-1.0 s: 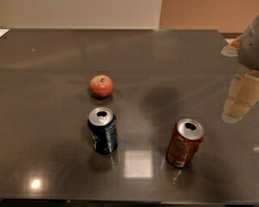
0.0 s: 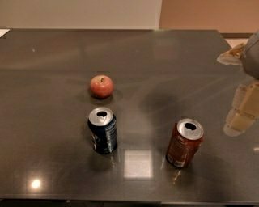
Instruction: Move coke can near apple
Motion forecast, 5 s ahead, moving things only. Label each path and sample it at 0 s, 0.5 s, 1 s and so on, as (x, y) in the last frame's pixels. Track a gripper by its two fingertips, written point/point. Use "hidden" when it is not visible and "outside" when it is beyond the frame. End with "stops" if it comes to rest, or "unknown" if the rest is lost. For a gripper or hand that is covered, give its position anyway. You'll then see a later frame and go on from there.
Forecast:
red coke can: (185, 143) (185, 143) (185, 143) (185, 143) (184, 144) (183, 143) (182, 133) (177, 118) (166, 100) (151, 91) (138, 87)
robot gripper: (218, 60)/(229, 133) (204, 76)/(220, 154) (193, 92)/(211, 172) (187, 104)/(206, 185) (185, 112)/(197, 172) (185, 118)/(189, 154) (184, 109)/(186, 142) (179, 95)/(180, 125) (169, 78)/(167, 104) (154, 71)/(150, 94) (141, 68)/(137, 89)

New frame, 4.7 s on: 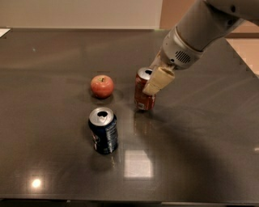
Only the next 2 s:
red coke can: (145, 89) (134, 85) (129, 84) stops
robot gripper: (149, 69)/(145, 92) (138, 67)/(134, 88) (132, 66)/(128, 87) (131, 64)/(126, 88) (132, 60)/(125, 93)

